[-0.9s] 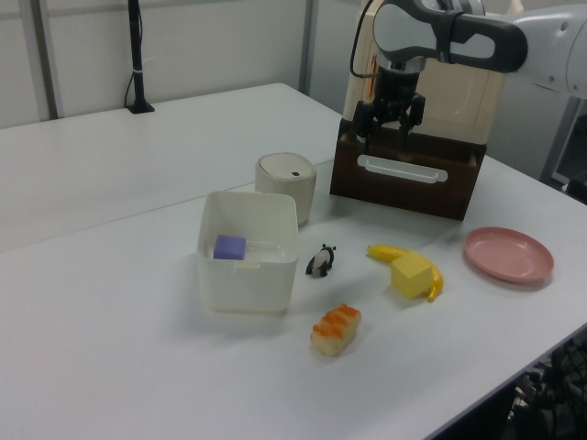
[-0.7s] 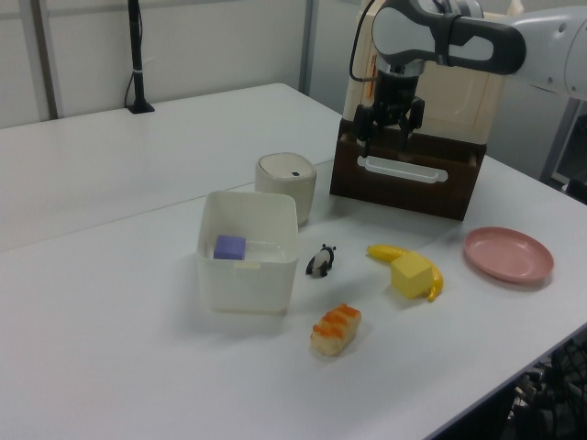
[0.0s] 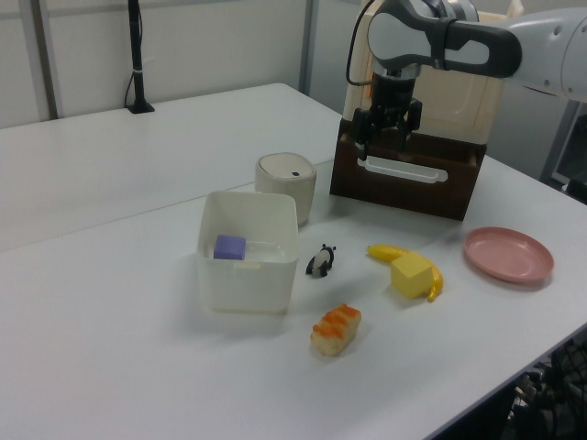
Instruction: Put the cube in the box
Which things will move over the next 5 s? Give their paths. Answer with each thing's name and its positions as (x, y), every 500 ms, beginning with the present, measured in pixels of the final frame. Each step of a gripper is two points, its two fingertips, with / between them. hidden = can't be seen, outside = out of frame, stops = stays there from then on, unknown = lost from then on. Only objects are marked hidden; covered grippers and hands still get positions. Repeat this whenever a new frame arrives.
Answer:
yellow cube: (412, 275) (412, 275) (412, 275) (412, 275) (412, 275) (414, 276) (416, 275) (405, 243) (362, 195) (281, 207) (238, 257)
gripper: (398, 151)/(363, 159) (398, 156)/(364, 165) (416, 175)/(387, 188) (439, 202)/(412, 220) (431, 233)/(408, 256) (425, 255)/(404, 281) (430, 262)/(415, 281) (423, 250)/(410, 267) (378, 173)/(359, 182) (298, 200)/(277, 209) (280, 214)/(243, 226)

